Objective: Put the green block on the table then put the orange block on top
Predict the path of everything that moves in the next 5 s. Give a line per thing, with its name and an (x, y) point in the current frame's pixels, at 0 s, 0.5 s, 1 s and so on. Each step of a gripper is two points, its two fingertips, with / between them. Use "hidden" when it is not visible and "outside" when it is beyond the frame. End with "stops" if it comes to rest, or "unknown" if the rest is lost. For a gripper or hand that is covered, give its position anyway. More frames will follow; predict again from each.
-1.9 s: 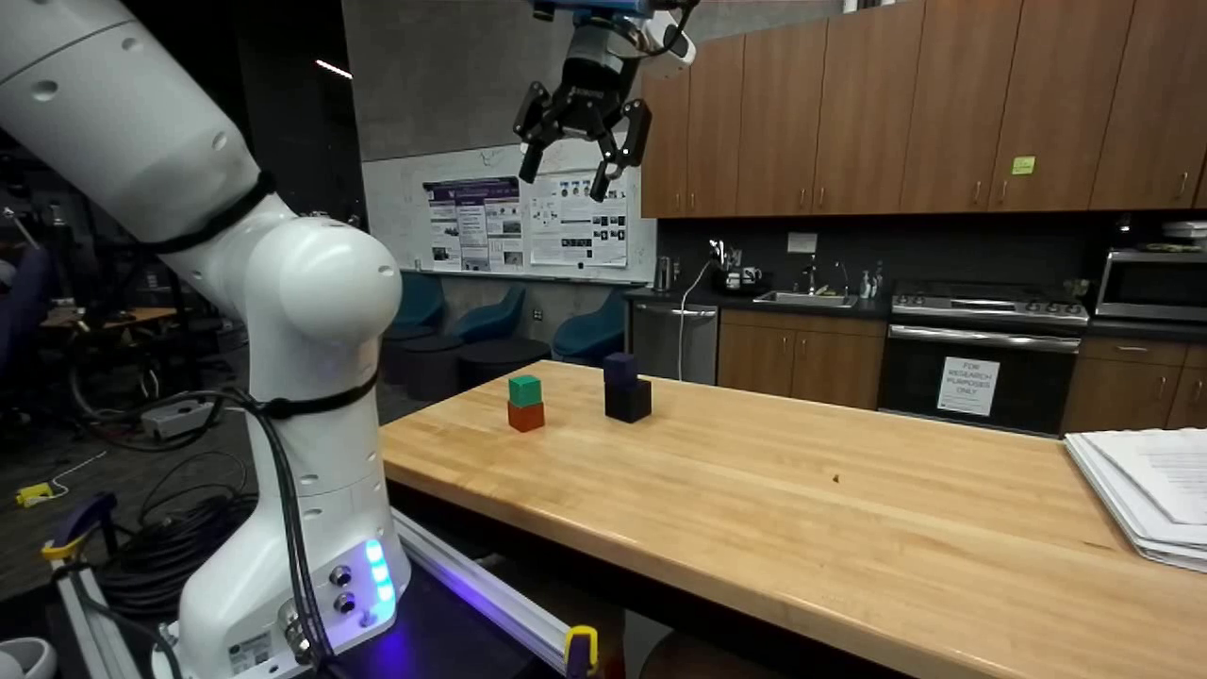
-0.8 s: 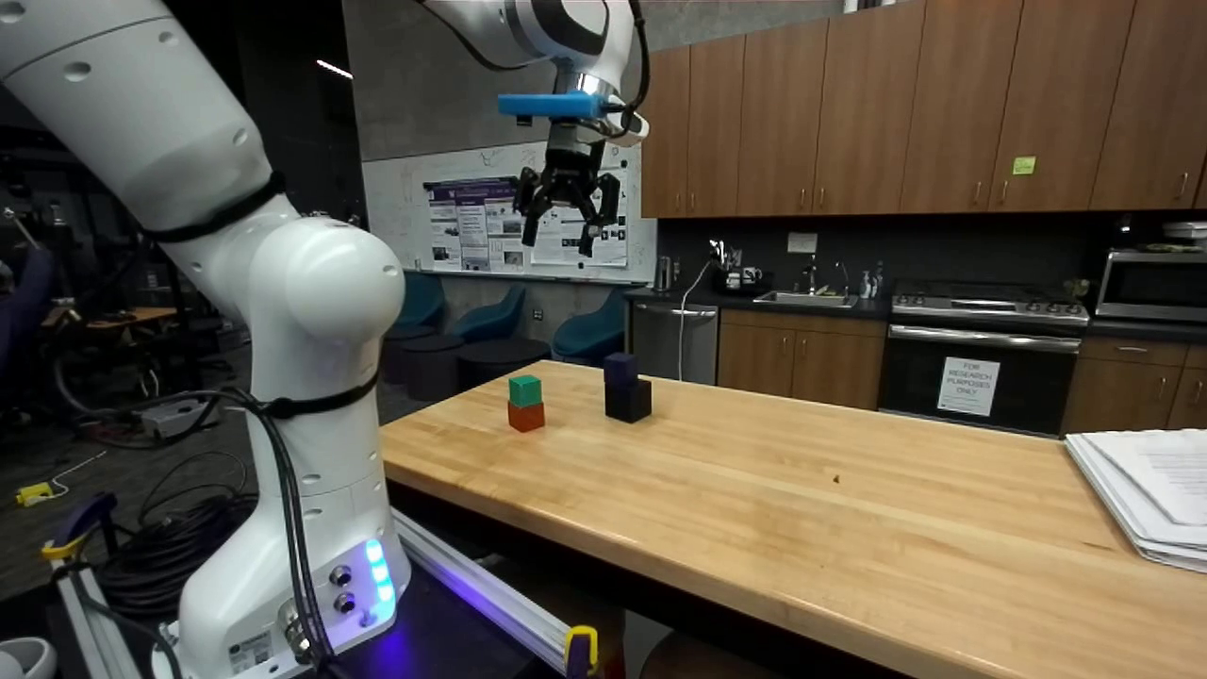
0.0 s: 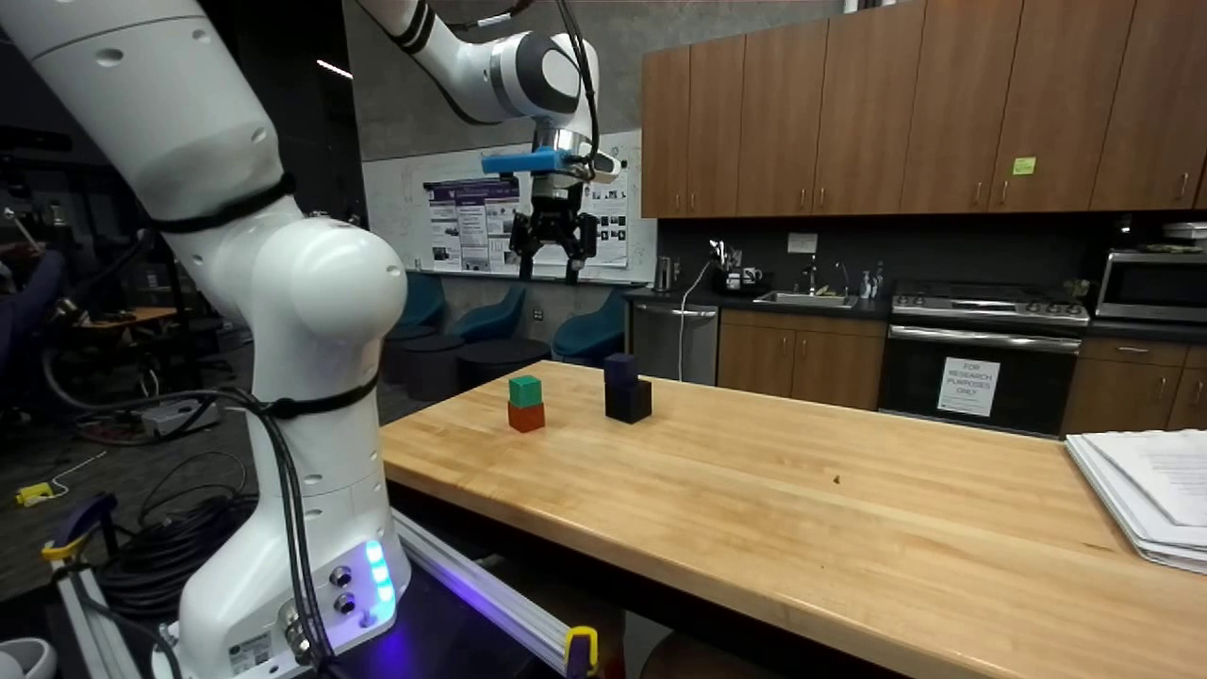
gripper: (570, 288)/(527, 284) (553, 308)/(518, 301) (532, 327)/(500, 317) (531, 350)/(500, 339) (532, 371)/(501, 360) (539, 390)/(507, 378) (535, 403)/(516, 396) (529, 391)/(512, 386) (531, 383)/(513, 379) (546, 391)/(526, 389) (559, 396)/(534, 394)

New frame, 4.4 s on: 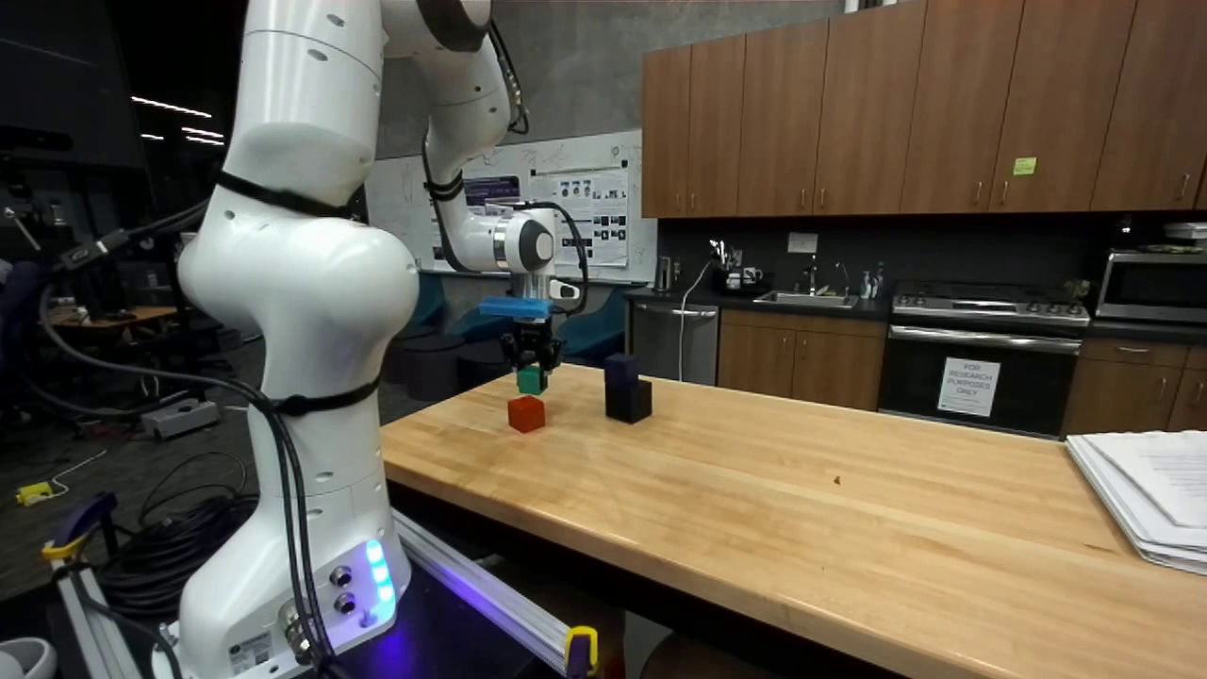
green block: (532, 379) (544, 390) stops
gripper: (543, 389)/(523, 387) (556, 397)/(534, 395) (570, 388)/(533, 385) (559, 378)/(522, 375) (534, 374)/(500, 369) (532, 395)/(499, 388) (544, 404)/(513, 396) (538, 412)/(509, 401) (532, 419)/(506, 407) (531, 417)/(514, 410) (537, 399)/(520, 392)

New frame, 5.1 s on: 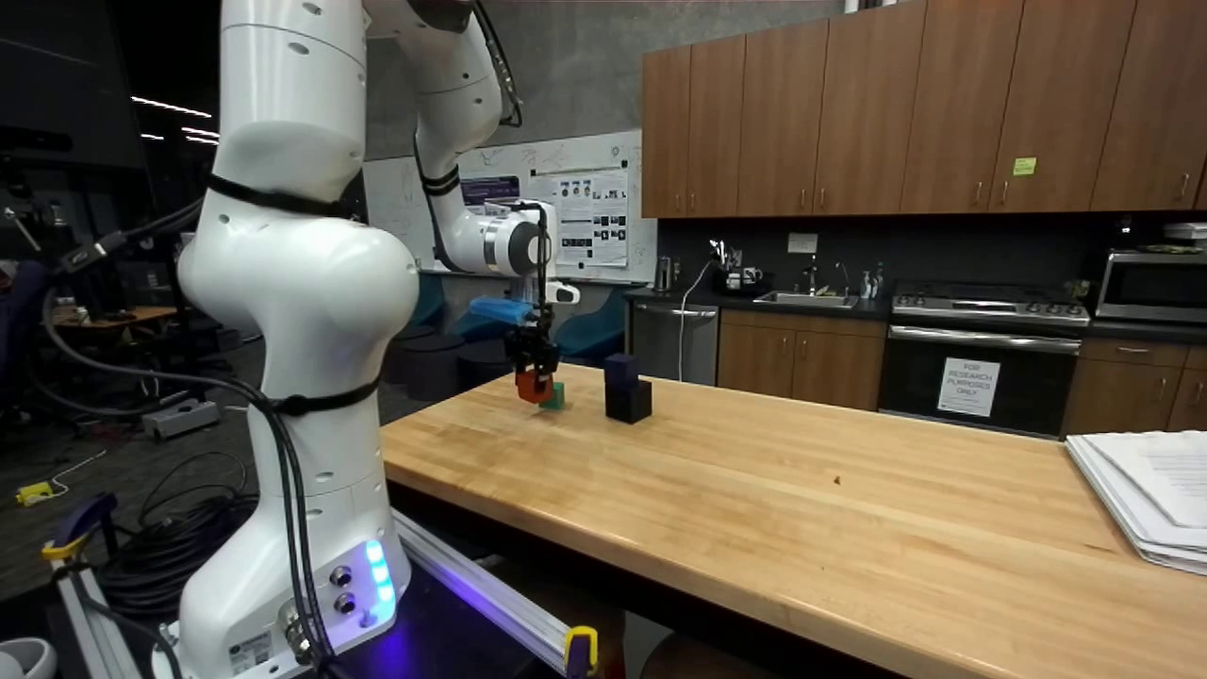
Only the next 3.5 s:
gripper: (539, 393)/(522, 386) (546, 374)/(527, 369) (551, 370)/(529, 366) (555, 375)/(531, 371) (562, 378)/(535, 374) (571, 372)/(531, 368) (569, 357)/(529, 353) (557, 333)/(517, 329)

